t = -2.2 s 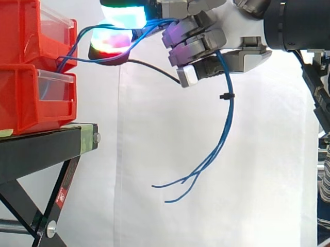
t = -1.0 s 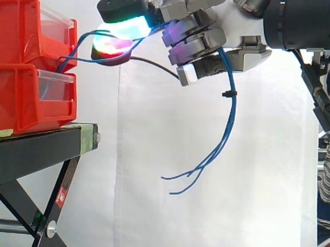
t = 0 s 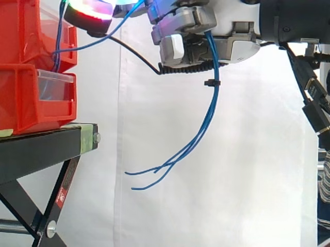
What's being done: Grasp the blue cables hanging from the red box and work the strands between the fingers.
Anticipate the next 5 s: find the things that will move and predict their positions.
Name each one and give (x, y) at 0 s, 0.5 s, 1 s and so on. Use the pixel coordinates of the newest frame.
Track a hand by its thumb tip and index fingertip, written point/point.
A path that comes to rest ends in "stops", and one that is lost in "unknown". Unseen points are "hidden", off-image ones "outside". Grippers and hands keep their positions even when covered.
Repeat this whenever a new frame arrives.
blue cable bundle: (151, 70) (153, 73) (155, 80) (155, 81) (157, 83) (158, 86) (162, 93) (166, 103) (166, 104) stops
five-fingered robot hand: (82, 0)/(92, 0) (83, 0)/(93, 1) (87, 0)/(92, 3) (89, 0)/(92, 4) (92, 0)/(94, 6) (96, 1)/(97, 9) (103, 11)/(101, 24) (105, 40)/(108, 50) (108, 45)/(112, 52) (117, 67)/(123, 71) (119, 63)/(126, 69)

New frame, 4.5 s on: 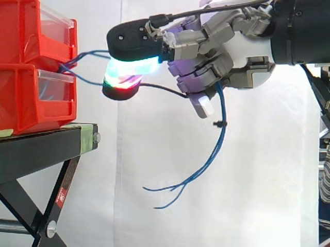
blue cable bundle: (164, 105) (166, 106) (167, 105) (167, 99) (169, 97) (173, 97) (176, 97) (175, 97) (166, 92) (162, 89) (162, 89)
five-fingered robot hand: (117, 67)/(123, 71) (119, 63)/(126, 69) (120, 57)/(128, 63) (117, 43)/(125, 51) (115, 41)/(124, 50) (116, 48)/(123, 53) (119, 58)/(120, 60) (116, 55)/(117, 56) (106, 32)/(104, 37) (104, 24)/(100, 30) (106, 25)/(100, 30)

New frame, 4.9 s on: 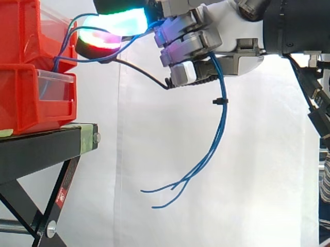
blue cable bundle: (161, 89) (167, 90) (172, 87) (179, 71) (182, 62) (180, 57) (178, 59) (175, 66) (172, 73) (171, 75) (174, 77)
five-fingered robot hand: (104, 23)/(97, 29) (117, 32)/(110, 36) (128, 34)/(121, 37) (129, 13)/(122, 14) (126, 0)/(123, 2) (119, 0)/(122, 0) (115, 0)/(117, 0) (113, 0)/(111, 1) (111, 0)/(105, 2) (113, 0)/(109, 3) (121, 0)/(122, 6)

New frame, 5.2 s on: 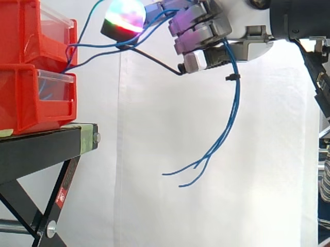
blue cable bundle: (175, 79) (179, 81) (178, 83) (178, 85) (177, 86) (176, 89) (171, 90) (165, 91) (159, 92) (161, 99) (167, 108)
five-fingered robot hand: (125, 0)/(128, 7) (133, 0)/(138, 13) (129, 5)/(130, 23) (127, 11)/(126, 29) (127, 18)/(127, 34) (127, 24)/(130, 38) (123, 26)/(129, 39) (116, 30)/(121, 43) (108, 34)/(112, 46) (109, 46)/(114, 57) (116, 65)/(121, 75)

